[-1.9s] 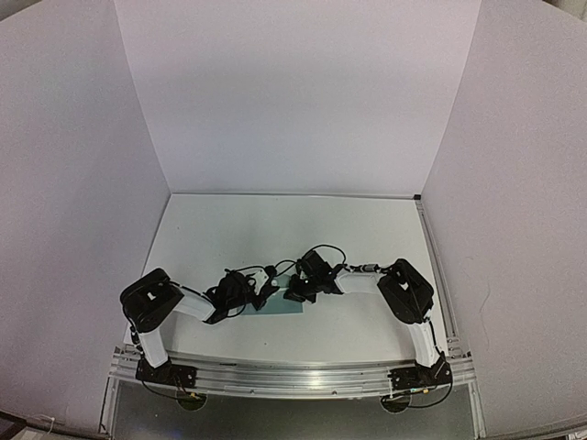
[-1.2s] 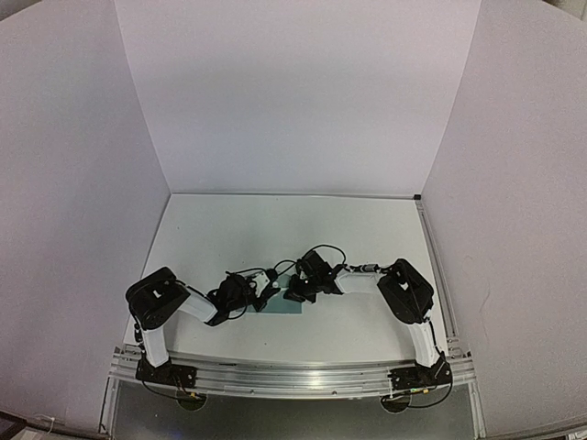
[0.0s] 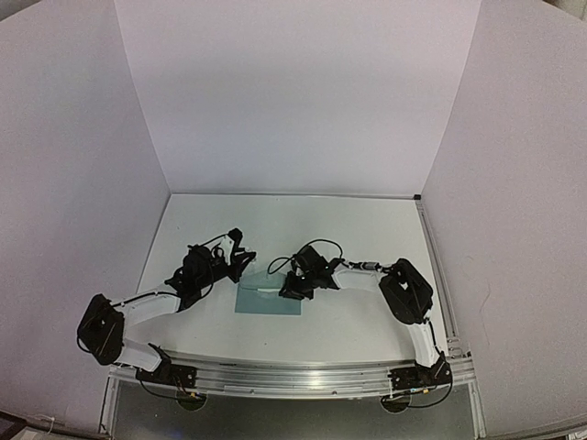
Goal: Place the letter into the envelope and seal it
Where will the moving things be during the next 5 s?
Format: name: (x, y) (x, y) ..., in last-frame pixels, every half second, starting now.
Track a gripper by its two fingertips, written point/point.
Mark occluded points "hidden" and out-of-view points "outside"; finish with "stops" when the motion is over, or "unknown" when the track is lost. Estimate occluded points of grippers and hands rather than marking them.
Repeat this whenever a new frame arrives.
green and white glue stick: (251, 255) (248, 236) (245, 215) (244, 205) (244, 204) (243, 204) (243, 203) (243, 205) (243, 206) (257, 211) (305, 228)
left gripper: (256, 254)/(249, 252) (251, 234)/(245, 231) (246, 213)/(241, 208) (243, 202)/(238, 197) (243, 202)/(238, 196) (242, 201)/(238, 195) (242, 201)/(238, 195) (243, 204)/(239, 198) (245, 207)/(238, 197) (245, 212)/(233, 199) (244, 223)/(225, 210)
right gripper: (279, 295)/(280, 292) (270, 264)/(272, 258) (260, 230)/(263, 222) (252, 214)/(255, 206) (245, 214)/(248, 208) (245, 213)/(248, 207) (245, 213)/(248, 207) (245, 212)/(248, 206) (245, 213)/(248, 206) (259, 216)/(260, 210) (305, 230)/(303, 225)

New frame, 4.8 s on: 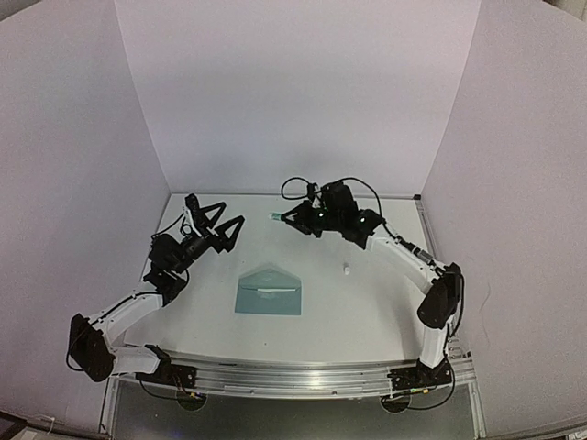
green and white glue stick: (282, 217) (347, 249) (366, 269) (365, 271) (365, 272) (365, 272) (365, 272) (365, 272) hidden hidden hidden
left gripper: (243, 217)/(225, 203) (247, 235)/(225, 221) (248, 238)/(226, 224) (248, 239)/(226, 224) (249, 240)/(227, 225) (246, 266)/(232, 248) (242, 308)/(240, 287) (243, 316)/(245, 298) (246, 316)/(250, 301) (247, 315)/(252, 300) (248, 312)/(252, 298)
right gripper: (282, 219)/(282, 214) (349, 250)/(343, 246) (371, 269)/(363, 268) (371, 271)/(361, 270) (372, 271)/(358, 270) (342, 260)/(333, 258) (293, 242)/(291, 238) (279, 252)/(278, 249) (275, 264)/(274, 261) (269, 276)/(268, 273) (265, 283)/(264, 280)

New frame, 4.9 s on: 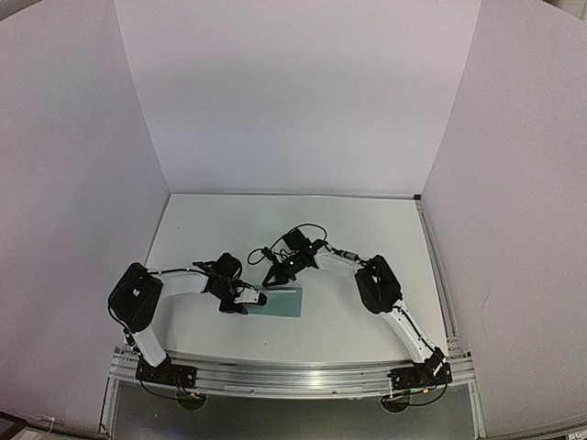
left gripper: (248, 313)/(252, 299) (249, 310)/(253, 296) (250, 308)/(253, 294) (245, 311)/(249, 294) (243, 311)/(248, 294) (246, 300)/(248, 287) (242, 288)/(243, 285) (248, 293)/(248, 291) (254, 293)/(254, 290) (257, 291)/(256, 288) (259, 289)/(257, 288)
right gripper: (263, 286)/(262, 283) (267, 286)/(266, 284) (269, 294)/(268, 292) (269, 295)/(268, 292) (270, 297)/(269, 294) (271, 299)/(270, 296) (271, 299)/(270, 296) (271, 298)/(270, 296) (273, 295)/(272, 293) stops

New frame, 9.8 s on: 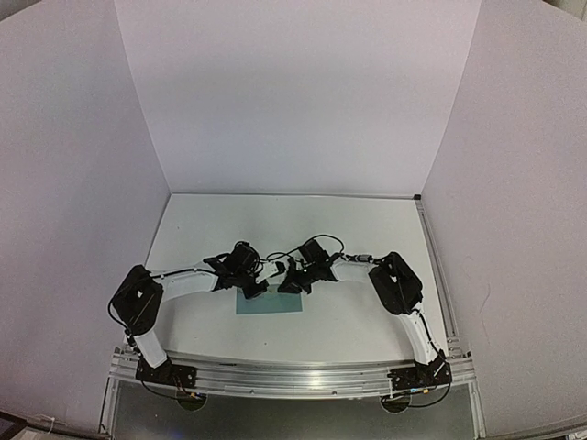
left gripper: (267, 290)/(265, 288) (269, 295)/(268, 292) (263, 302)/(262, 299) (249, 309)/(249, 306) (247, 308)/(247, 305) (246, 306)/(246, 303) (246, 307)/(246, 304) (248, 306)/(248, 304) (251, 294)/(251, 290) (258, 288)/(249, 277) (257, 289)/(246, 274)
right gripper: (278, 292)/(278, 290) (279, 291)/(279, 288) (279, 289)/(279, 287) (279, 289)/(279, 286) (279, 289)/(279, 286) (279, 289)/(279, 286) (279, 289)/(279, 286) (279, 289)/(279, 286) (275, 279)/(275, 276) (330, 258)/(315, 255) (366, 261)/(346, 260)

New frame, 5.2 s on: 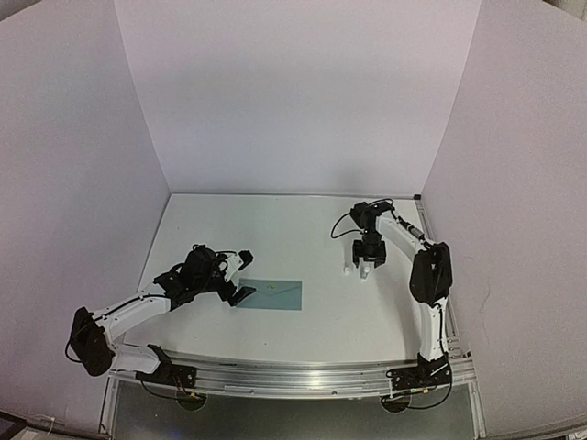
green and white glue stick: (365, 272) (365, 272) (362, 272) (299, 249) (271, 242) (258, 244) (256, 244) (256, 244) (256, 245) (258, 254) (260, 262)
left gripper: (256, 290)/(245, 274) (256, 290)/(245, 274) (255, 289)/(245, 273) (258, 279)/(250, 257) (252, 255)/(239, 228) (252, 253)/(244, 233) (252, 250)/(248, 237) (250, 249)/(248, 240) (251, 251)/(248, 242) (252, 261)/(249, 252) (253, 272)/(251, 262)
right gripper: (375, 268)/(357, 267) (371, 273)/(359, 272) (366, 274)/(359, 273) (298, 253)/(295, 248) (269, 245)/(268, 240) (256, 247)/(254, 241) (253, 247)/(252, 241) (253, 247)/(252, 241) (254, 248)/(253, 242) (257, 257)/(255, 250) (260, 267)/(258, 259)

